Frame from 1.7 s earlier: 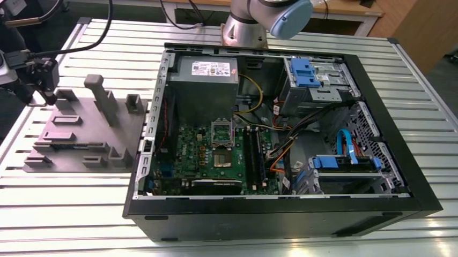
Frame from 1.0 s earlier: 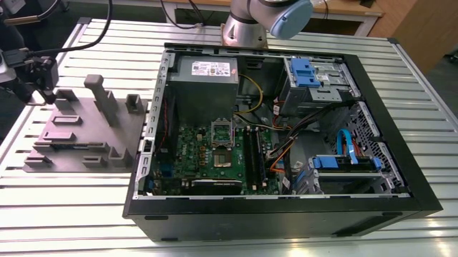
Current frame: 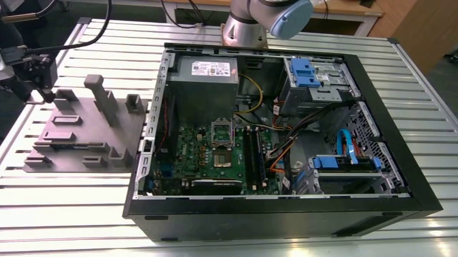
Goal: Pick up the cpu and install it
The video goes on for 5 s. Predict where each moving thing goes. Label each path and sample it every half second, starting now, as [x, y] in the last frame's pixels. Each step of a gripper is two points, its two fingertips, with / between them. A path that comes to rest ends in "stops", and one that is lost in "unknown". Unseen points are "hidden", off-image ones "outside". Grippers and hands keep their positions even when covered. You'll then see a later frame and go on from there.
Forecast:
silver square CPU: [37, 97] [36, 96] [35, 95] [34, 95] [33, 94] [33, 93] [32, 93] stops

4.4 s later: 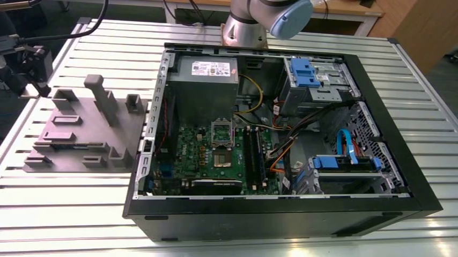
silver square CPU: [31, 91] [30, 90] [29, 90] [29, 89] [28, 89] [28, 88] [27, 87] [27, 87] [26, 86] stops
gripper: [47, 98]/[26, 97] [46, 97]/[25, 96] [46, 96]/[25, 96] [45, 96]/[24, 95] [45, 95]/[24, 94] [45, 95]/[23, 94] [45, 95]/[23, 94] [44, 94]/[22, 93] [42, 92]/[21, 91] stops

